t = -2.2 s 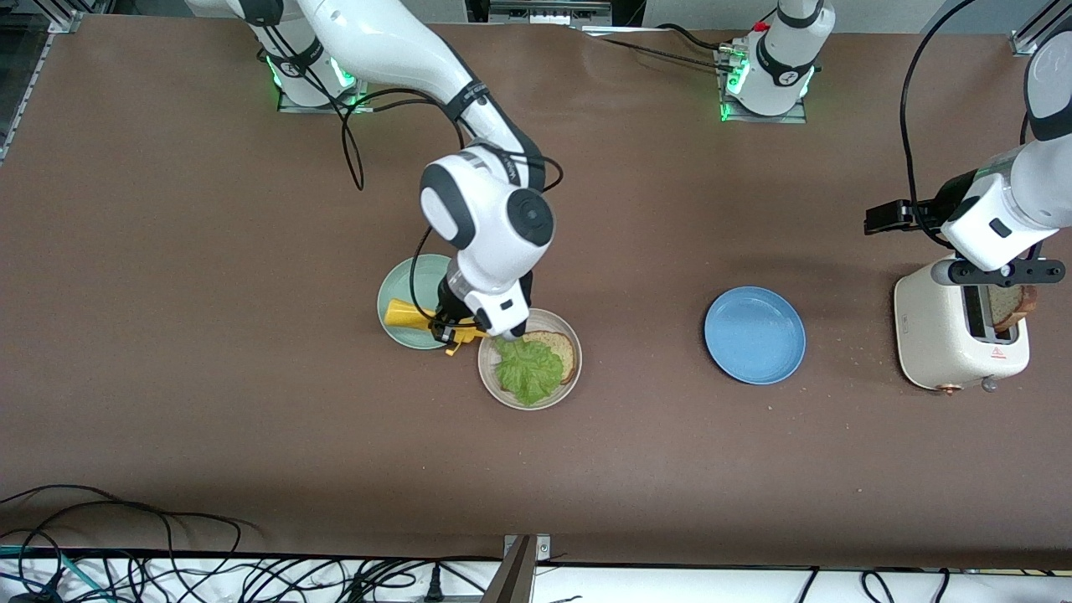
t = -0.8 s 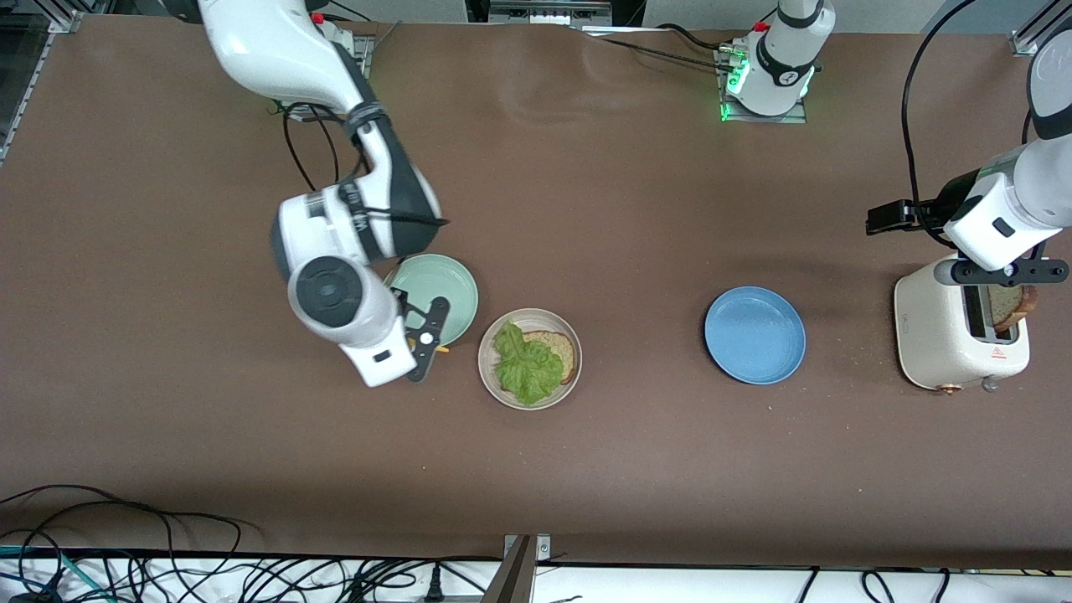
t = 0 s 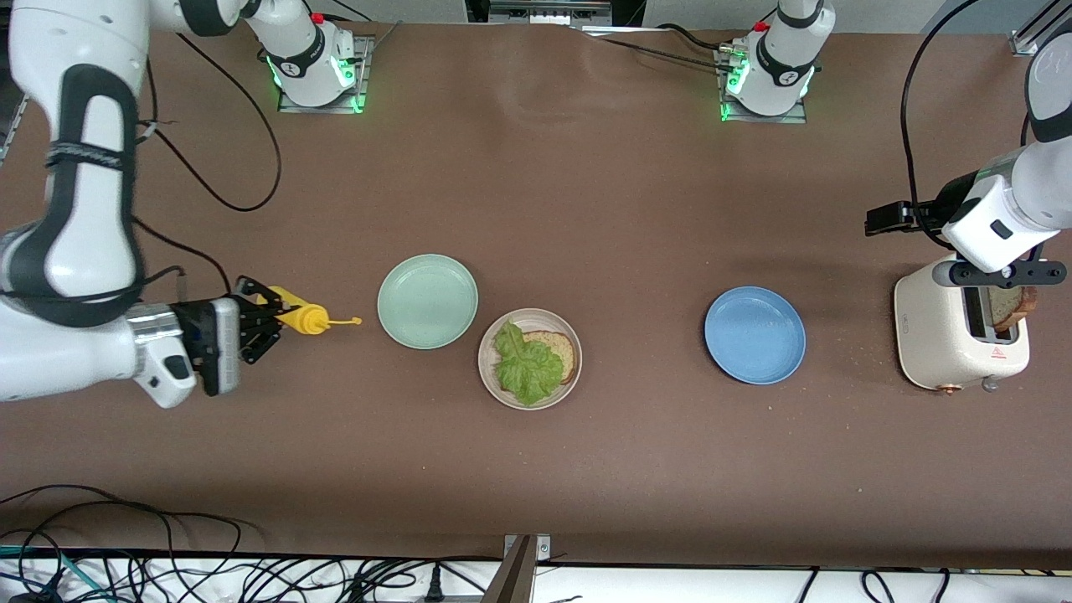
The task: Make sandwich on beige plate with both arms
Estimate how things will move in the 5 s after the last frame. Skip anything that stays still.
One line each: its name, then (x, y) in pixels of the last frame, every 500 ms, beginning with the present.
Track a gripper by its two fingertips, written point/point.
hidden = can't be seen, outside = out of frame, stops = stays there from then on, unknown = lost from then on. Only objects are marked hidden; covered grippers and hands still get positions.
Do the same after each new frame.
yellow mustard bottle: (297, 313) (304, 310) (314, 306) (326, 307) (338, 311) stops
robot's left gripper: (869, 228)/(930, 228) (868, 228)/(929, 228) (868, 228)/(929, 228) (868, 229)/(929, 228) (874, 230)/(935, 228) (896, 231)/(958, 230) (974, 239)/(1034, 245) (993, 266)/(1050, 275) (994, 285)/(1050, 291) (993, 286)/(1033, 290) (1007, 290)/(1015, 292)
robot's right gripper: (302, 311)/(302, 309) (312, 304)/(311, 302) (317, 304)/(316, 301) (335, 307)/(335, 305) (344, 311)/(344, 309) (345, 314)/(344, 306) (335, 334)/(328, 294) (266, 346)/(259, 299) (220, 344)/(216, 298) (195, 334)/(201, 292) (139, 313)/(175, 275)

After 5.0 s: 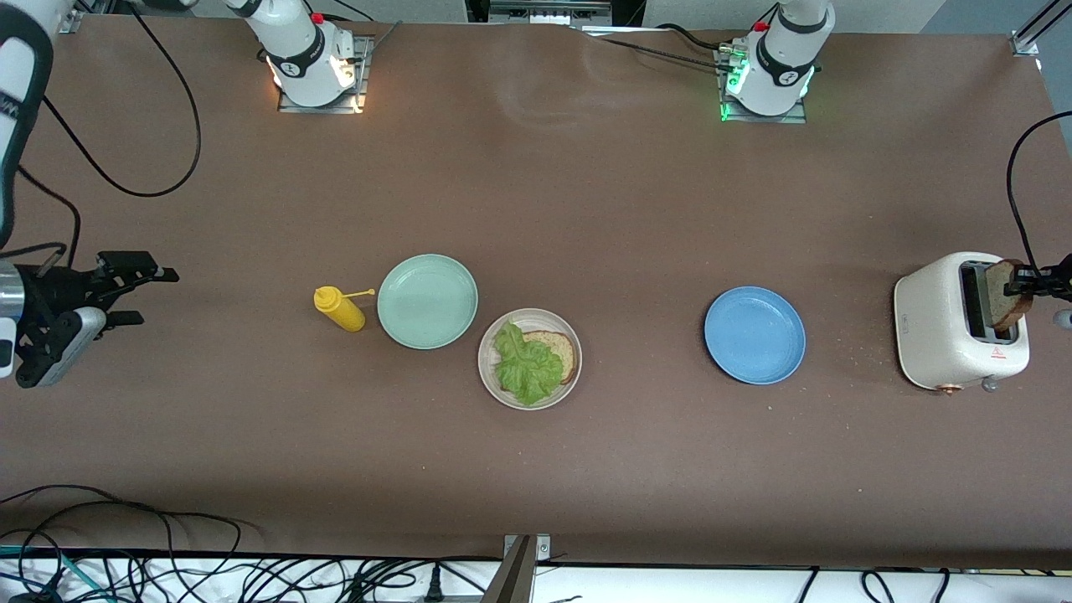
slice of bread: (1008, 296) (1020, 300) (972, 298) (862, 311) (739, 334) (649, 359) (583, 375) (545, 379) (531, 365) stops
robot's left gripper: (1006, 290)/(1014, 291) (1042, 293)/(1048, 294) (1008, 285)/(1013, 287) (847, 297)/(850, 299) (733, 319)/(735, 321) (671, 351)/(674, 351) (598, 366)/(600, 365) (564, 366)/(565, 365) (549, 349)/(550, 348) stops
robot's right gripper: (141, 315)/(175, 276) (131, 273)/(186, 250) (80, 227)/(145, 222) (57, 199)/(126, 195) (66, 193)/(134, 189) (71, 196)/(138, 191) (63, 205)/(131, 201) stops

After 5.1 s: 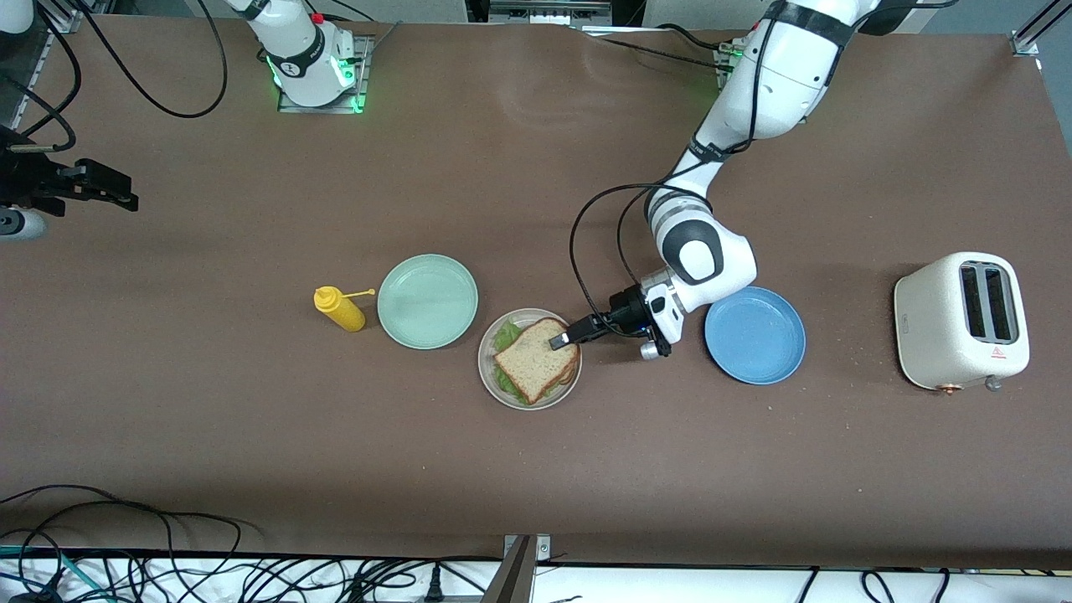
robot's left gripper: (551, 345)/(559, 345) (566, 348)/(586, 350) (590, 359)/(613, 361) (638, 349)/(668, 356) (698, 324)/(734, 333) (785, 293)/(831, 308) (867, 267)/(923, 278) (898, 226)/(961, 230) (905, 200)/(971, 205) (906, 191)/(975, 195) (908, 191)/(977, 195)
robot's right gripper: (65, 209)/(132, 204) (65, 209)/(132, 204) (65, 208)/(133, 204) (65, 208)/(133, 204) (65, 208)/(133, 204) (68, 210)/(135, 205) (59, 205)/(126, 202) (59, 204)/(126, 198) (26, 204)/(99, 196) (16, 199)/(89, 192) (20, 195)/(89, 197)

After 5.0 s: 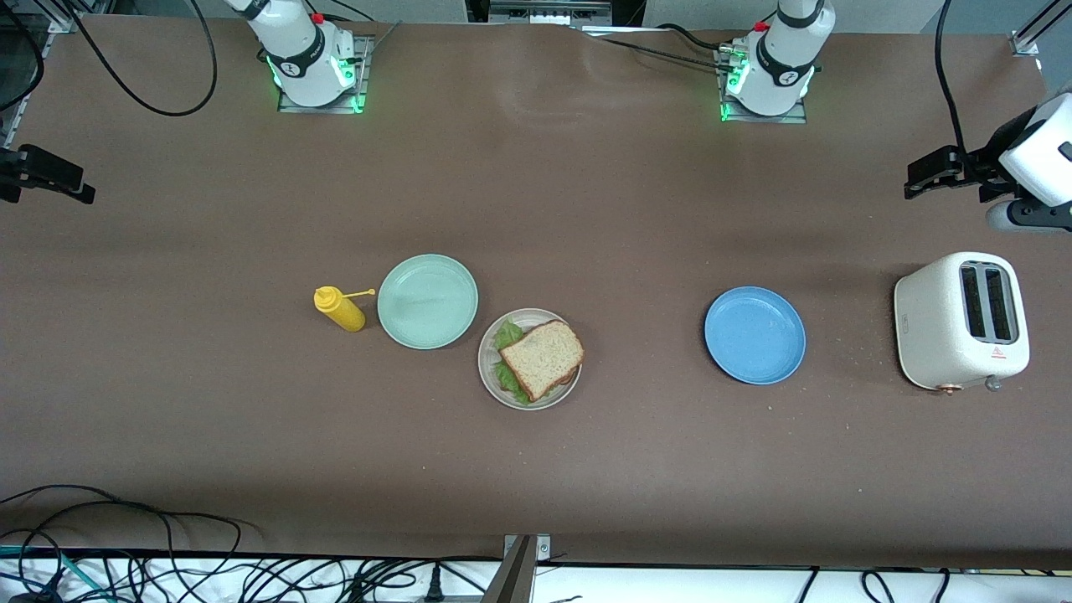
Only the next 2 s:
robot's left gripper: (908, 191)/(977, 195) (903, 197)/(970, 201) (895, 208)/(961, 215) stops

